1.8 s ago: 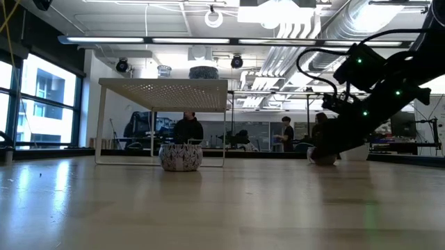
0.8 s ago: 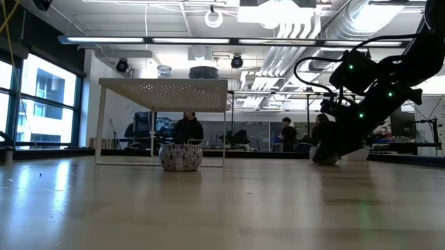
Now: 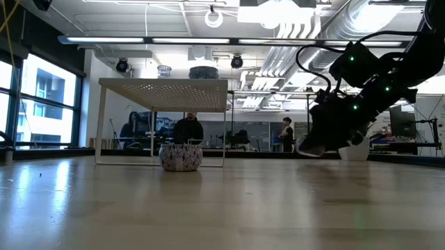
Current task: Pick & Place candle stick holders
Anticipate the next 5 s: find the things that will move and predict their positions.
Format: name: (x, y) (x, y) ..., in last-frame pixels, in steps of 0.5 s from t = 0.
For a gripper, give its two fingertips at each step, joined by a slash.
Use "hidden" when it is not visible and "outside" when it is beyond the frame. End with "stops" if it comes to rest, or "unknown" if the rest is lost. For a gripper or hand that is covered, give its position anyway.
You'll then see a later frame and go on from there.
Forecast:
small round pinkish candle holder: (310, 147) (286, 114) (266, 73) (255, 34) (248, 54) (230, 60) (228, 37) (224, 20) (224, 15) stops
robot's left gripper: outside outside outside outside outside outside (139, 8)/outside (179, 11)/outside (192, 16)/(185, 12) outside/(193, 8) (212, 4)/(211, 19)
robot's right gripper: (301, 150)/(312, 153) (281, 123)/(289, 130) (259, 74)/(269, 79) (245, 28)/(254, 36) (241, 58)/(247, 66) (223, 65)/(228, 73) (222, 32)/(225, 44) (218, 19)/(221, 32) (219, 11)/(220, 26) (218, 4)/(218, 23) (219, 6)/(219, 26)

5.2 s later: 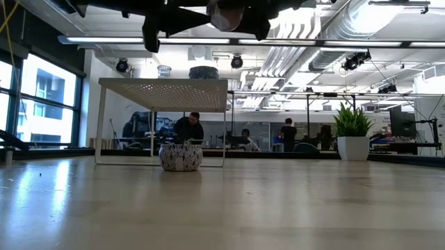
small round pinkish candle holder: (225, 14) (225, 14) (224, 15) (223, 16) (220, 16) (208, 11) (185, 5) (154, 27) (145, 44) (147, 56) (151, 68)
robot's left gripper: (212, 1)/(210, 17) outside/(210, 14) outside/(216, 15) (225, 5)/(223, 23) (219, 9)/(217, 24) (206, 11)/(205, 22) (183, 11)/(182, 21) (149, 27)/(148, 35) (144, 50)/(141, 55) (137, 56)/(134, 60) (141, 70)/(137, 75)
robot's right gripper: (219, 6)/(219, 26) (220, 7)/(220, 27) (220, 6)/(220, 27) (219, 9)/(219, 29) (217, 6)/(218, 27) outside/(229, 13) outside/(238, 15) outside/(241, 12) stops

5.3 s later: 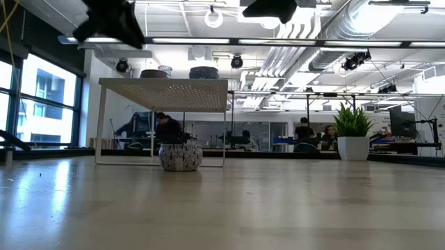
robot's left gripper: (146, 44)/(143, 49) outside outside outside outside (159, 2)/outside (157, 2)/outside (157, 2)/outside (157, 2)/outside (156, 3)/outside outside
robot's right gripper: outside/(243, 13) outside/(246, 9) outside/(278, 29) (326, 3)/(315, 42) (415, 30)/(411, 66) outside outside outside outside outside outside

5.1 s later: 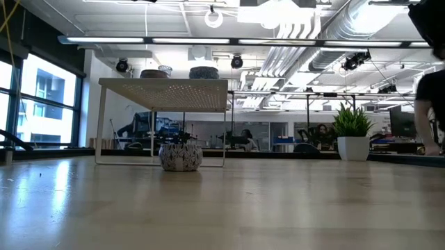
clear ribbed glass candlestick holder: hidden hidden (366, 124) (341, 96) (286, 15) (240, 3) (220, 19) (213, 58) (213, 63) (213, 67) (215, 70)
robot's left gripper: outside (155, 0)/outside outside outside outside outside outside outside outside stops
robot's right gripper: outside outside (442, 94)/(442, 103) (360, 89)/(363, 96) outside/(309, 4) outside (230, 4)/(235, 11) (219, 45)/(223, 50) (217, 65)/(221, 69) (218, 66)/(223, 70) (215, 63)/(221, 69)

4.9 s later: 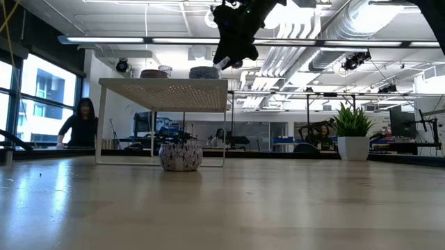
clear ribbed glass candlestick holder: (213, 70) (217, 69) (213, 68) (207, 68) (205, 67) stops
robot's left gripper: outside outside outside outside outside outside outside (158, 15)/outside (137, 77)/(140, 57) (136, 103)/(143, 97) (169, 142)/(182, 145)
robot's right gripper: (215, 63)/(221, 69) (212, 61)/(218, 67) (208, 60)/(213, 67) (201, 62)/(207, 69) (195, 56)/(201, 64) (193, 41)/(199, 48) outside outside outside outside outside

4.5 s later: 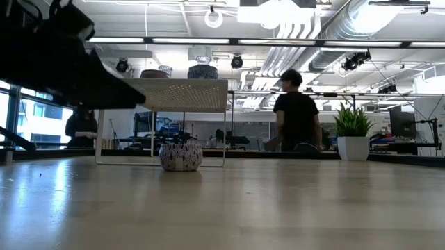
white patterned bowl-shaped candle holder: (181, 158) (181, 158) (184, 158) (187, 158) (187, 158) (188, 158) (178, 131) (165, 97) (152, 64) (153, 60) (156, 65)
robot's left gripper: (136, 103)/(143, 97) (169, 142)/(182, 145) (176, 151)/(188, 154) (182, 159)/(194, 159) (182, 162)/(194, 161) (183, 162)/(192, 161) (193, 164)/(201, 161) (176, 116)/(186, 112) (145, 67)/(164, 59) (149, 67)/(170, 62) (151, 77)/(173, 74)

